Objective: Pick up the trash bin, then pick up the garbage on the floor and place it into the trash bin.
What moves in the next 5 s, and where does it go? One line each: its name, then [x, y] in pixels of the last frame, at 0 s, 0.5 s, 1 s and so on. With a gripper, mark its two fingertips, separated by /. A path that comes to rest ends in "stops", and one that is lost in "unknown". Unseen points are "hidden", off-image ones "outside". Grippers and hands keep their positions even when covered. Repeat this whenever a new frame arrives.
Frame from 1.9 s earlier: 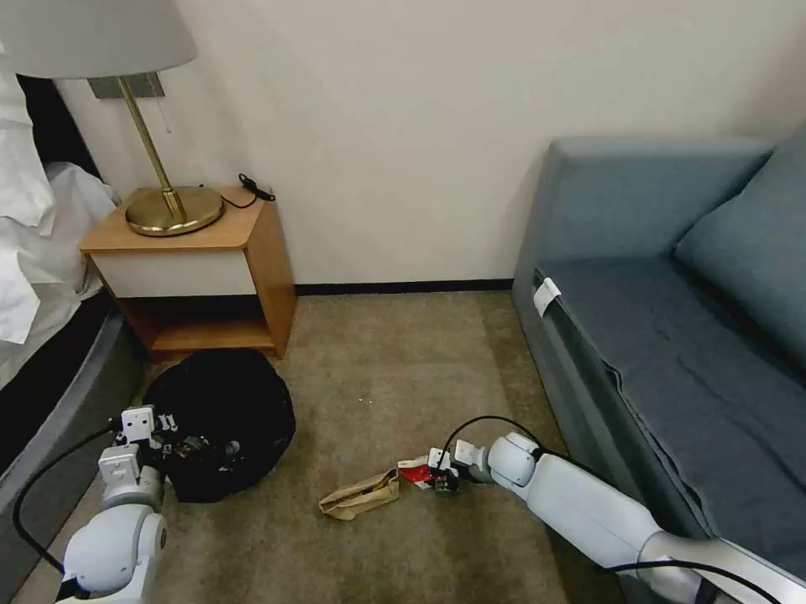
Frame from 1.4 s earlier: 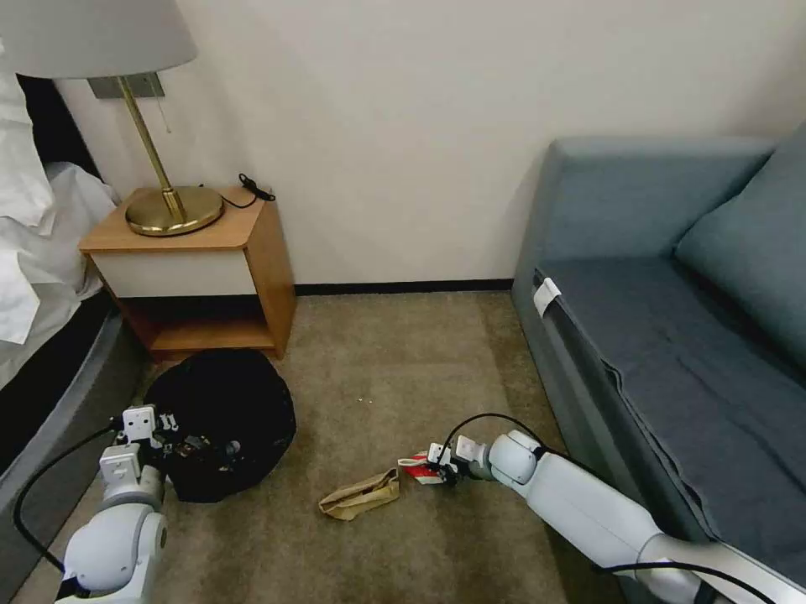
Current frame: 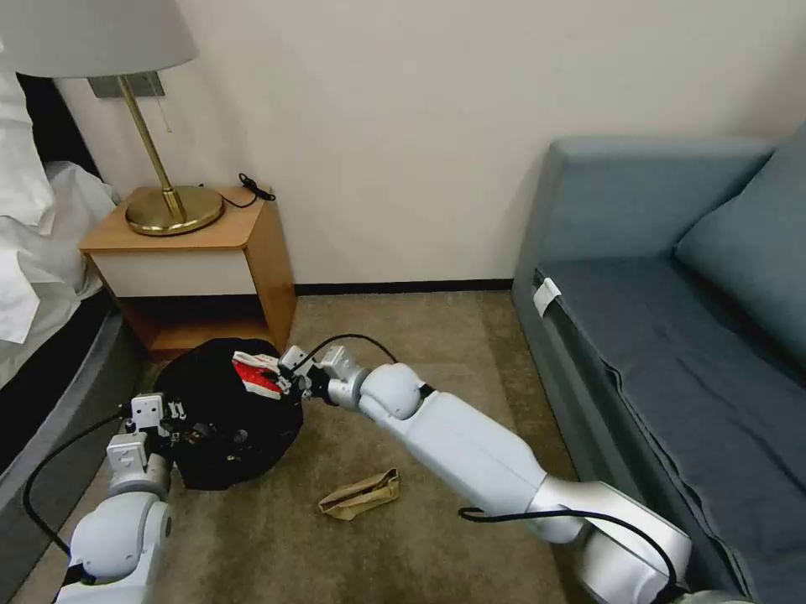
trash bin with black liner: [228, 414] [233, 417] [228, 420] [215, 422] [216, 424] [217, 428] [217, 430] [215, 433] stops
red and white carton: [259, 375] [249, 406] [230, 420] [216, 419] [216, 422] [218, 425] stops
robot's left gripper: [171, 391]/[173, 391] [176, 396]/[178, 395] [170, 398]/[173, 398] [153, 399]/[155, 399] [154, 401]/[157, 401] [159, 406]/[162, 406] [158, 408]/[161, 407] [157, 409]/[160, 409] stops
robot's right gripper: [265, 376]/[265, 376] [247, 392]/[240, 402] [286, 369]/[261, 402] [373, 393]/[347, 428] [399, 441]/[375, 479] [401, 459]/[375, 497] [405, 465]/[379, 500] [403, 472]/[378, 505] [398, 479]/[384, 500] [395, 488]/[392, 493] [393, 491]/[393, 491]

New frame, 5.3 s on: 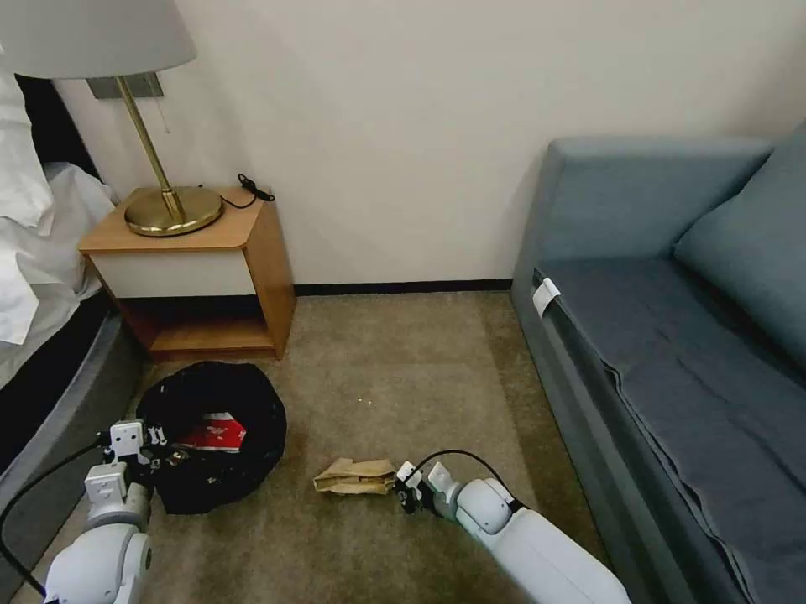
trash bin with black liner: [212, 437] [212, 440] [221, 437] [228, 429] [237, 419] [250, 410] [255, 412] [254, 410] [240, 419] [225, 428] [226, 429]
red and white carton: [213, 432] [213, 434] [221, 432] [228, 424] [237, 417] [250, 408] [255, 410] [262, 410] [258, 417] [254, 423] [255, 424]
crumpled brown paper bag: [356, 477] [357, 448] [354, 406] [322, 387] [276, 393] [260, 394] [276, 413] [270, 413] [260, 420] [251, 428] [252, 429]
robot's left gripper: [151, 415]/[154, 415] [148, 420]/[151, 420] [161, 418]/[163, 417] [173, 403]/[176, 403] [181, 395]/[183, 395] [191, 385]/[194, 385] [200, 390]/[203, 389] [191, 393]/[194, 392] [177, 419]/[179, 417] [157, 436]/[179, 419] [104, 421]/[163, 394]
robot's right gripper: [392, 487]/[392, 487] [393, 467]/[392, 467] [394, 427]/[394, 427] [369, 389]/[369, 389] [320, 398]/[319, 399] [299, 389]/[295, 396] [311, 371]/[294, 408] [346, 334]/[319, 374] [411, 306]/[378, 337] [413, 316]/[379, 345] [430, 313]/[393, 335]

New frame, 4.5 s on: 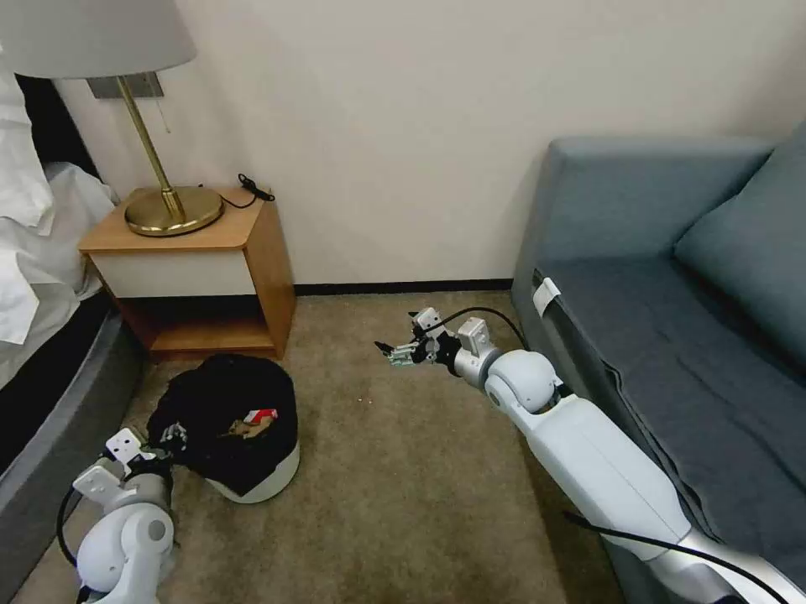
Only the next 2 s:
robot's left gripper: [157, 436]/[179, 419] [104, 421]/[163, 394] [193, 361]/[249, 353] [236, 357]/[289, 354] [230, 362]/[283, 358]
robot's right gripper: [413, 316]/[379, 345] [430, 313]/[393, 335] [445, 341]/[408, 346] [443, 351]/[407, 350] [443, 352]/[408, 351]

